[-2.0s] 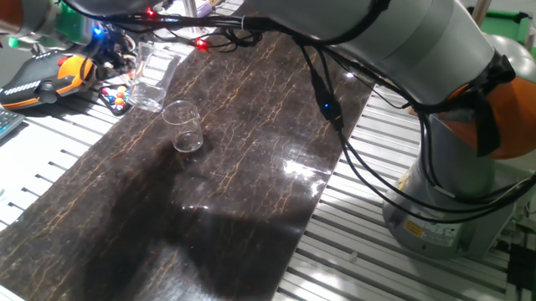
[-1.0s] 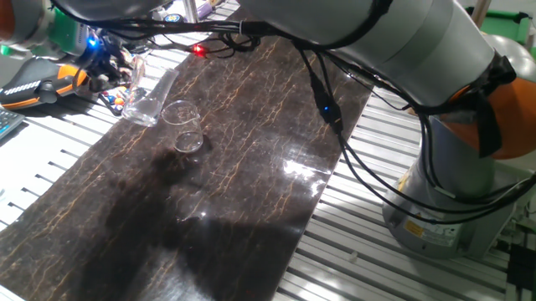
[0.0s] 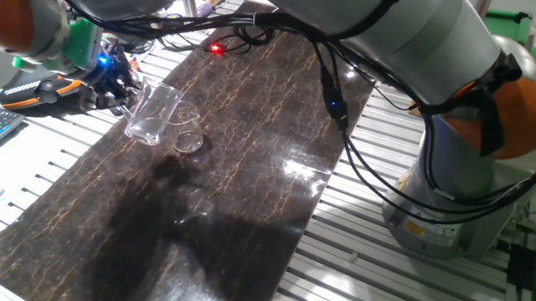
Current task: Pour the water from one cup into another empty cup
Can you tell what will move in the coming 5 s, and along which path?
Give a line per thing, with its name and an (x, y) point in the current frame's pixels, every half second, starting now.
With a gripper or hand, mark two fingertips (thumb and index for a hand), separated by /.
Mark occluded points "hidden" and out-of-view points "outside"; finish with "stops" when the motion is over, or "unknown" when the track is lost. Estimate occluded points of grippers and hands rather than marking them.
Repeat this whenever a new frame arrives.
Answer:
gripper: (134, 95)/(135, 90) (134, 100)/(135, 95) (134, 102)/(136, 96) (136, 103)/(138, 98) (140, 103)/(142, 98) (141, 103)/(143, 99) (141, 102)/(144, 98) stops

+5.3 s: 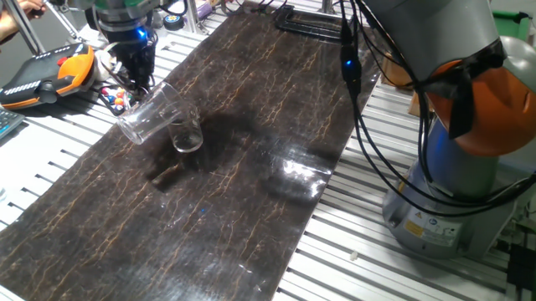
clear plastic cup with handle: (148, 112) (148, 110) (147, 108) (147, 106) (147, 105) (147, 105) (147, 105) (146, 104) (145, 97) (149, 85) (160, 75)
gripper: (141, 98)/(144, 95) (139, 95)/(143, 92) (138, 94)/(142, 91) (138, 91)/(142, 89) (138, 89)/(142, 87) (138, 90)/(142, 87) (138, 90)/(142, 87) (138, 90)/(142, 87) (137, 82)/(141, 79) (138, 68)/(142, 64) (146, 59)/(148, 54)

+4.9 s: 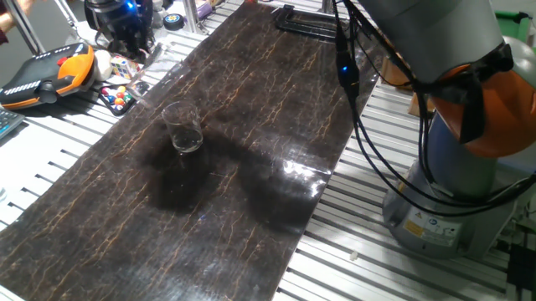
clear plastic cup with handle: (157, 77) (167, 70) (172, 67) (174, 66) (173, 66) (176, 63) (186, 61) (198, 66) (204, 73) (205, 77) (205, 82)
human hand: outside outside outside outside (28, 12)/(34, 6) (34, 7)/(41, 2) (37, 8)/(44, 3) (44, 13)/(51, 6) (49, 16)/(58, 9) (51, 17)/(59, 12) (53, 19)/(61, 14)
gripper: (144, 59)/(147, 55) (151, 55)/(153, 50) (157, 52)/(158, 47) (156, 53)/(157, 47) (156, 53)/(157, 47) (157, 48)/(159, 43) (170, 45)/(171, 40) (184, 52)/(185, 47) (190, 62)/(191, 57) (191, 65)/(192, 60) (191, 69)/(191, 65)

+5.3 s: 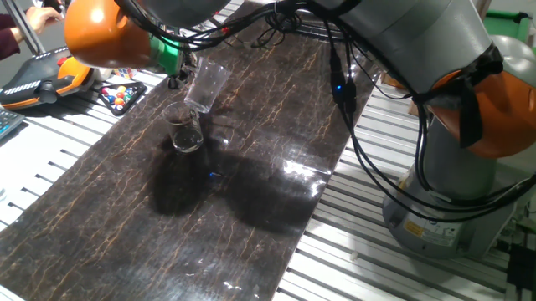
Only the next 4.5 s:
clear plastic cup with handle: (205, 84) (205, 84) (202, 84) (191, 83) (180, 82) (176, 82) stops
human hand: (54, 20)/(62, 16) (53, 20)/(62, 16) (52, 20)/(61, 16) (49, 18)/(58, 14) (46, 17)/(55, 12) (42, 13)/(51, 8) (38, 7)/(46, 3) stops
gripper: (190, 71)/(191, 67) (190, 73)/(191, 66) (188, 76)/(190, 66) (187, 78)/(189, 69) (187, 77)/(189, 68) (186, 61)/(188, 58) (186, 50)/(186, 50) (186, 45)/(186, 45) stops

